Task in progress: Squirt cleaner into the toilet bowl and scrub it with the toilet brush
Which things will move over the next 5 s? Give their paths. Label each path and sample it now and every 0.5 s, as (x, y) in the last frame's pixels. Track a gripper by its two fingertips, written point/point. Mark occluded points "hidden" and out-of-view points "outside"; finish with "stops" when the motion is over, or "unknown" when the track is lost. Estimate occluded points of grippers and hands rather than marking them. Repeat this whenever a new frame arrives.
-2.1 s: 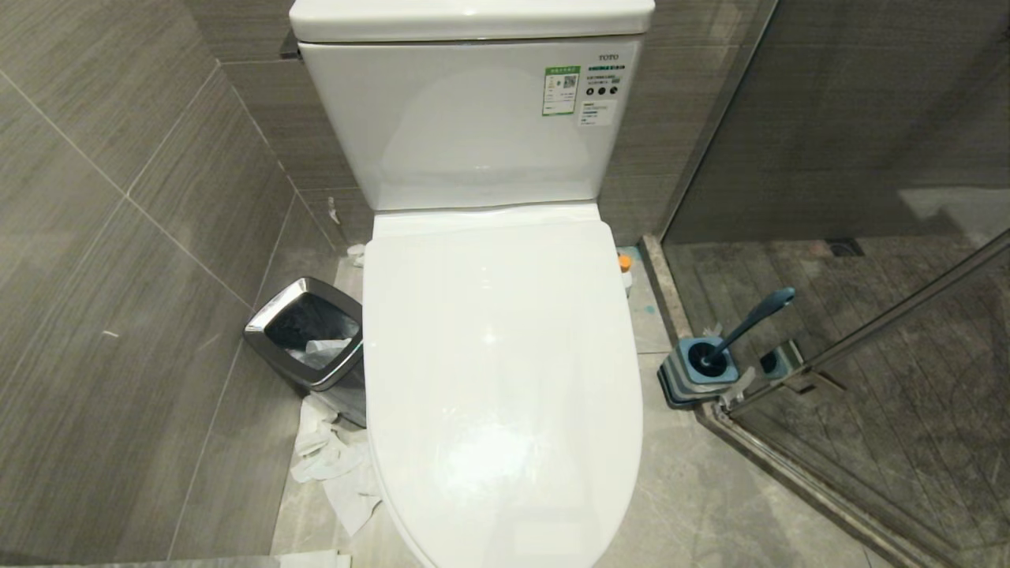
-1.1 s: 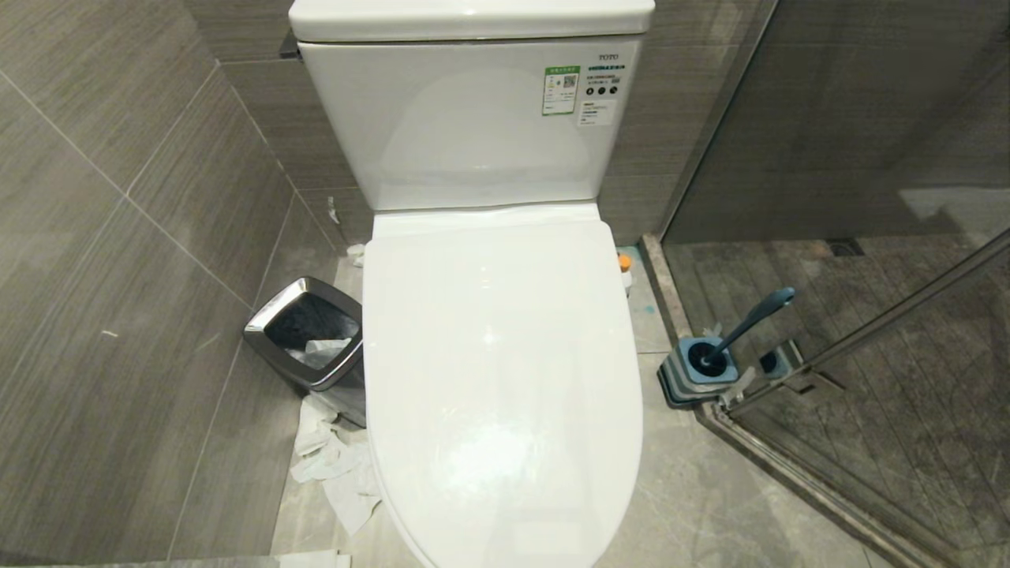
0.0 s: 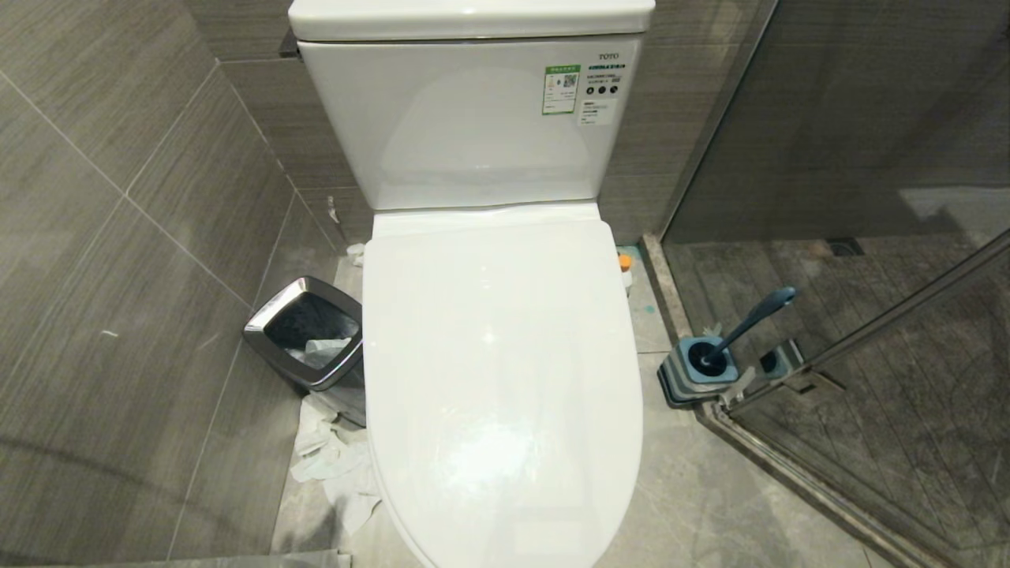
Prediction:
left gripper: outside (241, 166)/(237, 174) (269, 222)/(264, 222) (302, 293)/(299, 283) (306, 333)/(301, 337) (315, 356)/(312, 366) (326, 378)/(323, 391) (336, 397)/(334, 415) (333, 390)/(331, 414) (326, 394)/(327, 415) (322, 392)/(325, 406)

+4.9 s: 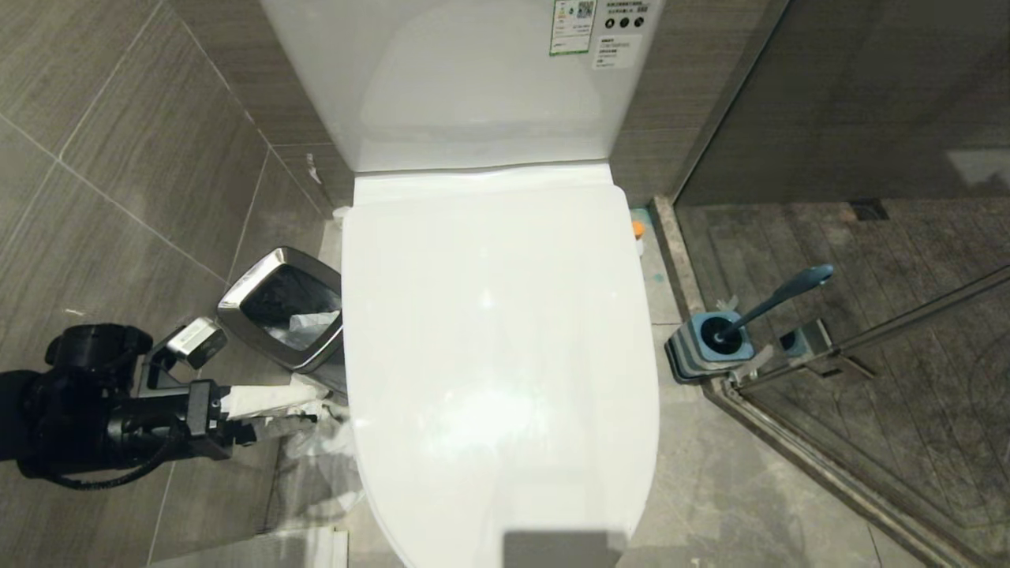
white toilet lid: (499, 379) (499, 376) (499, 376) (499, 376) (499, 376) (499, 376) (502, 376) (504, 380) (506, 386) (510, 393) (512, 401)
left gripper: (324, 393)/(327, 407) (318, 390)/(322, 405) (329, 407)/(334, 417) (340, 417)/(348, 427) (349, 413)/(358, 422) (356, 411)/(362, 420) (364, 418)/(369, 426) (370, 426)/(374, 433) (363, 429)/(369, 436) (352, 425)/(359, 434) (337, 427)/(347, 438)

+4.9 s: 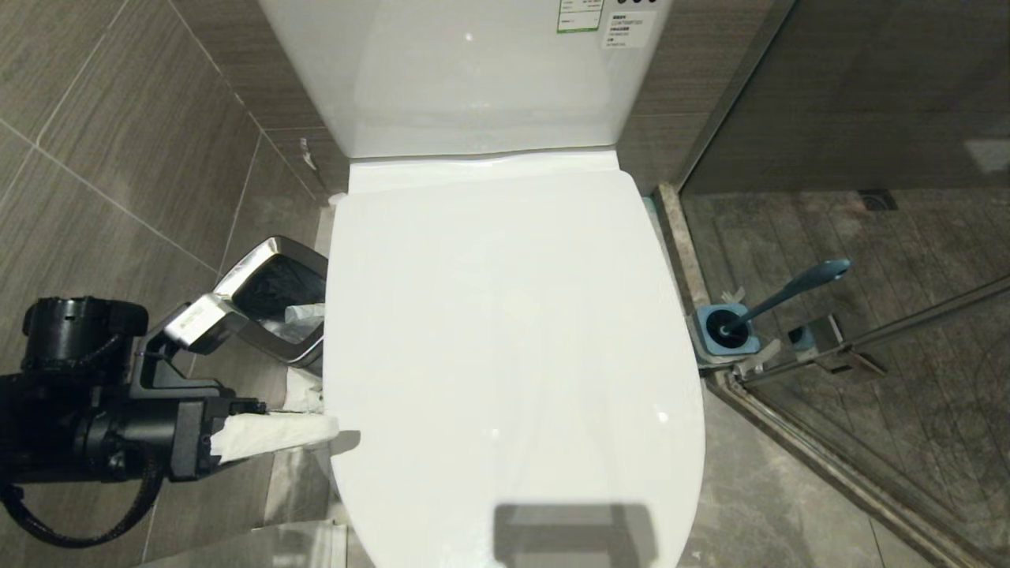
white toilet lid: (513, 401) (510, 405) (509, 400) (507, 383) (504, 338) (502, 290) (498, 208) (493, 109) (487, 65) (483, 34) (475, 18)
white toilet seat ring: hidden hidden (508, 420) (507, 409) (505, 372) (503, 329) (498, 231) (491, 106) (487, 65) (483, 39) (475, 30)
left gripper: (338, 426)/(347, 437) (333, 436)/(343, 447) (302, 427)/(317, 443) (265, 415)/(290, 435) (234, 372)/(268, 404) (213, 308)/(253, 351) (203, 230)/(249, 277) (198, 148)/(249, 195) (179, 76)/(223, 116) (177, 5)/(215, 14) (208, 0)/(238, 1)

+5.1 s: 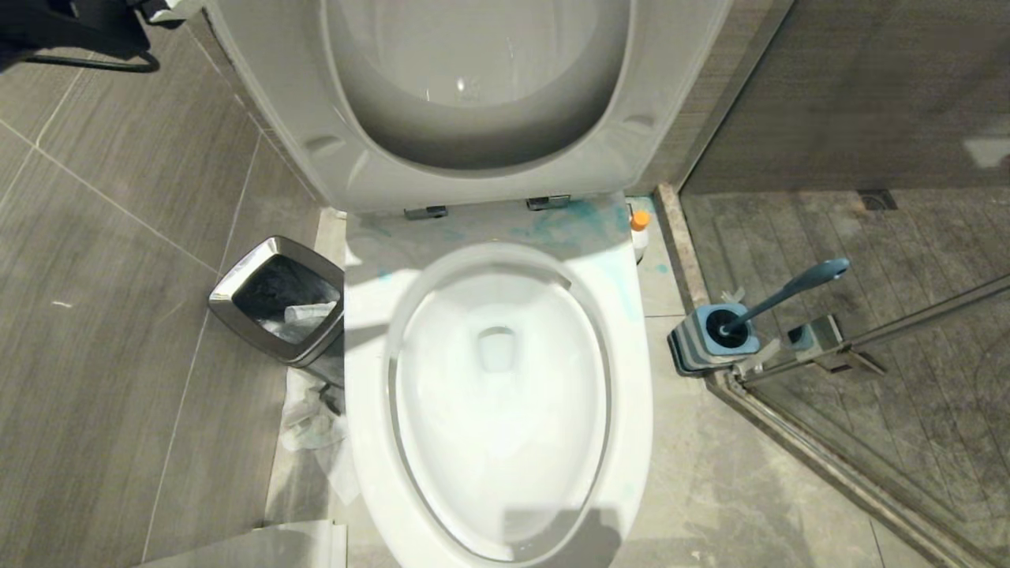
left gripper: (213, 0)/(241, 0) (270, 0)/(297, 0) (311, 0)/(336, 0) (325, 0)/(350, 0) (331, 0)/(359, 0) (283, 9)/(316, 50) (221, 30)/(249, 157) (216, 105)/(179, 177) outside outside outside

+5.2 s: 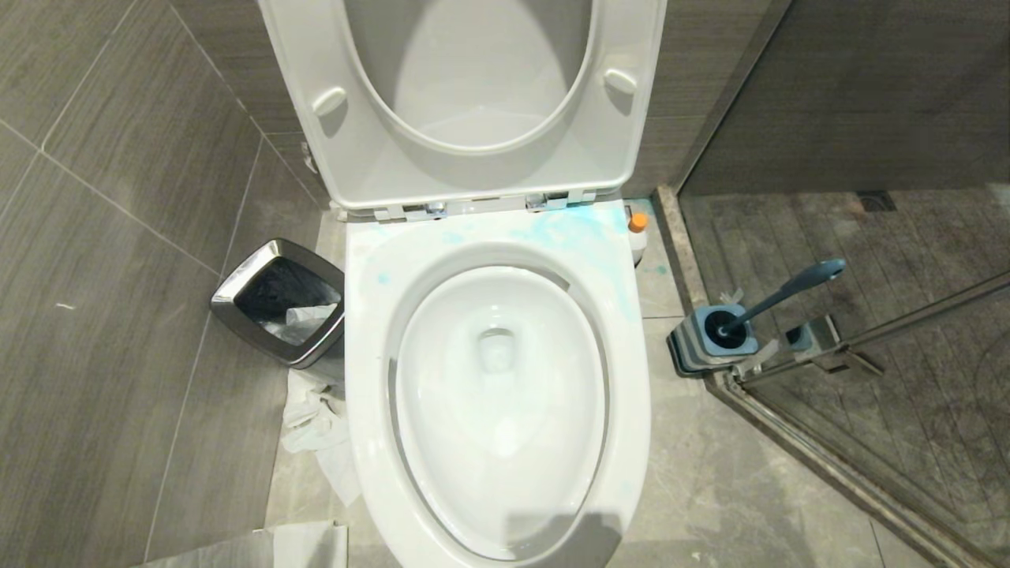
white toilet lid: (467, 24) (467, 24) (467, 24) (467, 24) (467, 24) (467, 24) (467, 24) (467, 24) (466, 20) (460, 8) (454, 3)
white toilet seat ring: (467, 36) (467, 36) (467, 36) (467, 36) (467, 36) (467, 36) (467, 36) (467, 36) (466, 32) (458, 17) (447, 9)

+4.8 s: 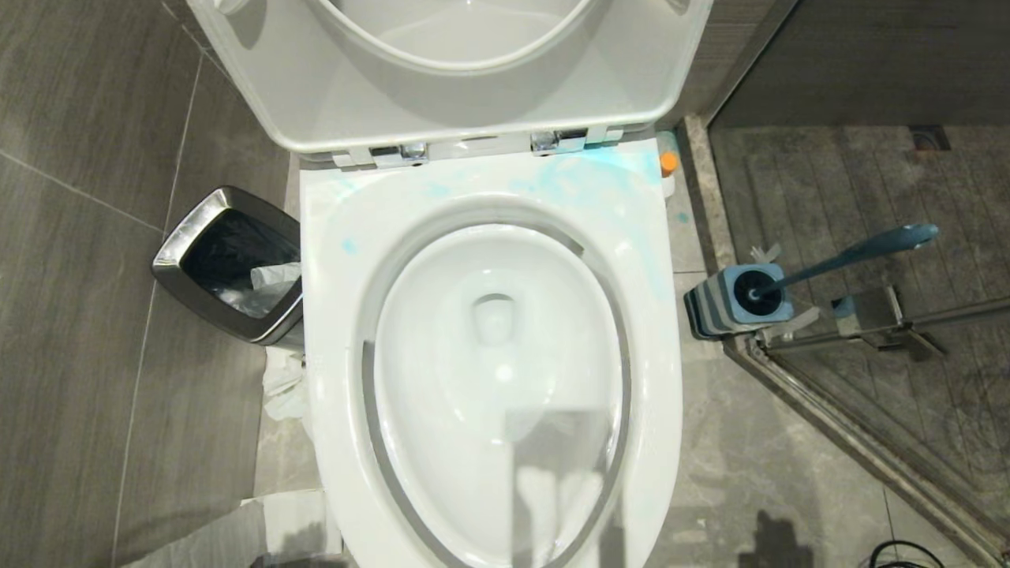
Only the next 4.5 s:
white toilet seat ring: (451, 11) (440, 5) (428, 2) (394, 0) hidden hidden hidden hidden hidden hidden

